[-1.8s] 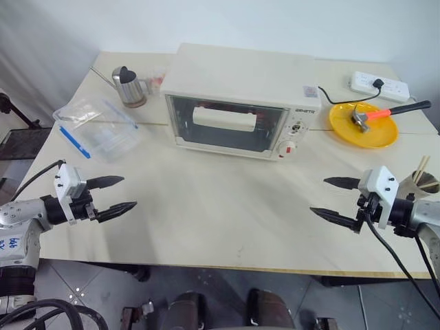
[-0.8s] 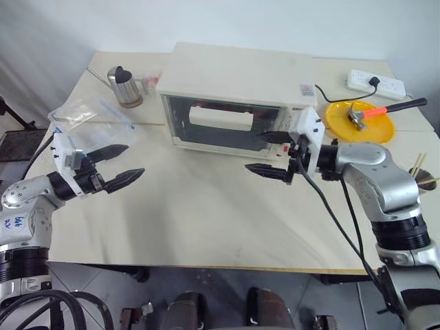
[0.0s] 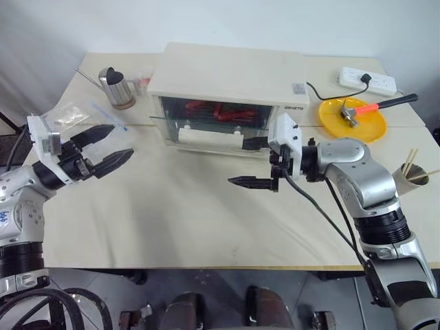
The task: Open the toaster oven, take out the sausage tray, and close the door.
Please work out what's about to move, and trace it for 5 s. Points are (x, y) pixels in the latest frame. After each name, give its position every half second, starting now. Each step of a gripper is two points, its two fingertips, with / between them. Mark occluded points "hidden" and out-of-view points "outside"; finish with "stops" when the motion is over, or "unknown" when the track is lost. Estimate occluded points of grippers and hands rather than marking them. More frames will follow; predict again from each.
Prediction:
glass oven door with white handle: (212, 137) (213, 138) (218, 143) (217, 160) (212, 172) (208, 174) stops
left gripper: (115, 126)/(134, 150) (145, 116)/(152, 125) (165, 118)/(167, 122) (175, 143)/(177, 146) (177, 160)/(179, 163) (163, 144)/(171, 152) (128, 131)/(152, 145) (108, 129)/(140, 144) (112, 127)/(143, 141) (131, 125)/(158, 141) (147, 117)/(170, 133)
right gripper: (238, 144)/(228, 179) (238, 148)/(226, 183) (259, 161)/(250, 194) (273, 142)/(267, 179) (248, 126)/(237, 162) (231, 122)/(219, 151) (231, 117)/(223, 140) (230, 119)/(226, 131) (230, 123)/(228, 128) stops

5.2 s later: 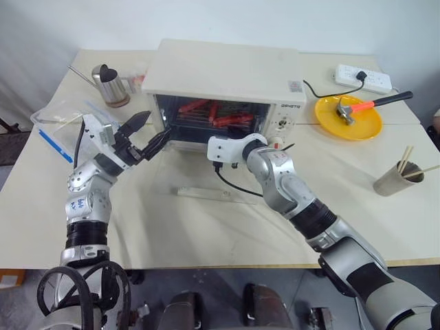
white toaster oven: (223, 96) (226, 96) (228, 96) (228, 95) (227, 94) (226, 94) (227, 95) (229, 97) (236, 97) (243, 98) (241, 99)
metal baking tray: (214, 113) (217, 117) (218, 118) (218, 118) (216, 116) (214, 115) (214, 120) (215, 126) (219, 130) (224, 134) (222, 134)
red sausage: (194, 105) (197, 109) (198, 110) (197, 110) (196, 109) (195, 108) (196, 112) (197, 118) (201, 122) (205, 126) (204, 126)
red sausage: (213, 111) (215, 113) (216, 115) (215, 115) (215, 114) (214, 113) (214, 118) (215, 123) (219, 128) (224, 132) (222, 132)
red sausage: (232, 120) (234, 125) (235, 126) (234, 124) (232, 121) (231, 119) (230, 124) (231, 130) (236, 135) (241, 140) (239, 140)
left gripper: (151, 111)/(172, 128) (160, 109)/(179, 129) (162, 108)/(180, 127) (161, 107)/(180, 126) (160, 107)/(179, 125) (158, 106)/(178, 124) (159, 106)/(179, 124) (162, 107)/(181, 125) (160, 106)/(179, 125) (159, 105)/(177, 124) (165, 106)/(181, 125)
right gripper: (228, 126)/(227, 131) (230, 133)/(229, 137) (236, 127)/(231, 141) (237, 125)/(233, 139) (238, 123)/(234, 134) (238, 122)/(236, 128) (236, 128)/(235, 132) (236, 135)/(235, 139) (240, 141)/(238, 145) (244, 145)/(242, 149) (243, 145)/(241, 150)

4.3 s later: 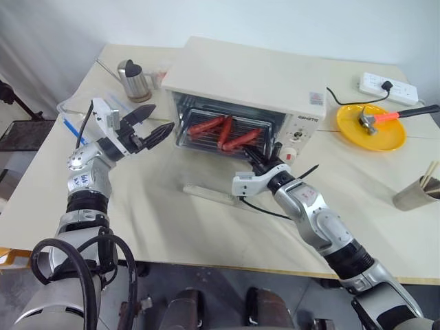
white toaster oven: (244, 98) (242, 99) (239, 99) (236, 99) (230, 98) stops
glass oven door with white handle: (215, 175) (214, 175) (212, 175) (210, 175) (205, 174) stops
metal baking tray: (224, 134) (223, 134) (221, 134) (219, 134) (214, 134) (211, 134) (211, 132) (212, 131) (213, 136) (212, 149) (214, 161)
red sausage: (206, 126) (205, 126) (204, 126) (202, 125) (199, 125) (197, 125) (196, 123) (196, 122) (196, 128) (193, 142) (191, 154)
red sausage: (225, 132) (223, 132) (221, 132) (219, 131) (214, 131) (212, 131) (211, 129) (212, 128) (213, 133) (214, 146) (215, 156)
red sausage: (241, 140) (240, 140) (238, 140) (235, 140) (231, 141) (228, 141) (227, 138) (228, 135) (229, 141) (231, 152) (234, 162)
left gripper: (156, 105)/(175, 123) (162, 106)/(180, 125) (168, 106)/(184, 126) (175, 107)/(189, 128) (181, 105)/(195, 124) stops
right gripper: (245, 145)/(243, 149) (243, 145)/(241, 149) (242, 145)/(240, 150) (243, 142)/(239, 155) (242, 137)/(235, 162) (239, 136)/(233, 161) (242, 136)/(238, 148) (245, 136)/(243, 141) (244, 143)/(242, 147) (246, 152)/(244, 156) (249, 159)/(247, 163)

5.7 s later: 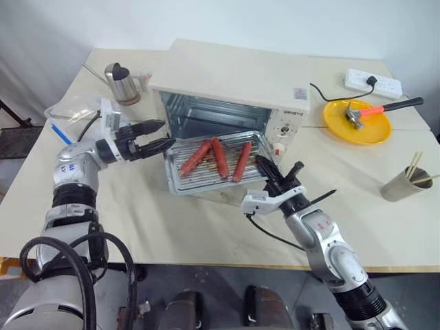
metal baking tray: (220, 163) (213, 178) (208, 182) (206, 188) (206, 188) (206, 189) (206, 191) (207, 192) (191, 194) (147, 201) (92, 216)
red sausage: (195, 157) (186, 176) (183, 181) (181, 188) (181, 188) (182, 189) (183, 192) (183, 196) (171, 200) (132, 215) (82, 236)
red sausage: (220, 157) (212, 170) (208, 174) (207, 179) (207, 179) (207, 181) (206, 183) (206, 184) (191, 185) (147, 193) (90, 209)
red sausage: (242, 162) (236, 171) (232, 175) (231, 179) (231, 179) (231, 179) (230, 179) (229, 180) (213, 177) (168, 179) (110, 188)
left gripper: (166, 122)/(176, 140) (147, 155)/(157, 162) (145, 191)/(143, 197) (154, 177)/(152, 197) (169, 180)/(163, 198) (173, 186)/(170, 193) (174, 191)/(172, 198) (176, 197)/(174, 202) (163, 203)/(163, 208) (124, 221)/(127, 225) (74, 245)/(77, 249)
right gripper: (257, 155)/(256, 160) (249, 162)/(249, 166) (245, 164)/(245, 168) (242, 167)/(243, 171) (242, 167)/(243, 171) (245, 164)/(244, 173) (253, 158)/(248, 176) (261, 152)/(252, 179) (274, 160)/(262, 191) (279, 177)/(270, 201) (260, 195)/(257, 201)

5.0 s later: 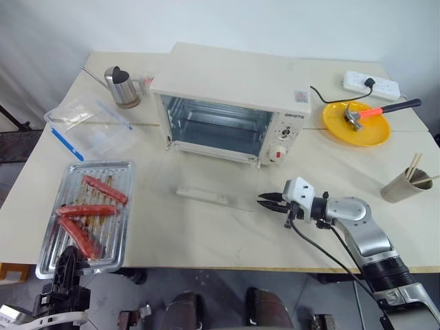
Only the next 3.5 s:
white toaster oven: (231, 102) (233, 102) (234, 102) (235, 101) (227, 100) (229, 99) (220, 98) (217, 98)
glass oven door with white handle: (206, 178) (208, 170) (213, 150) (219, 131) (214, 128) (216, 128) (207, 126) (204, 126)
metal baking tray: (88, 217) (70, 219) (81, 223) (111, 225) (153, 205) (214, 202) (227, 204) (225, 208)
red sausage: (78, 237) (61, 240) (71, 242) (97, 241) (137, 210) (188, 199) (218, 204) (217, 207)
red sausage: (87, 210) (68, 212) (81, 216) (113, 218) (156, 196) (212, 198) (228, 200) (226, 204)
red sausage: (106, 189) (85, 190) (99, 195) (133, 202) (178, 191) (233, 203) (246, 209) (243, 214)
left gripper: (71, 246)/(74, 250) (54, 250)/(57, 254) (64, 251)/(67, 255) (89, 248)/(92, 252) (124, 212)/(125, 216) (181, 195)/(179, 198) (200, 190)/(197, 193) (194, 183)/(185, 191)
right gripper: (258, 196)/(256, 201) (254, 190)/(253, 193) (247, 169)/(247, 171) (244, 157)/(243, 160) (254, 178)/(254, 198) (281, 175)/(283, 212) (337, 178)/(334, 209) (333, 162)/(328, 194)

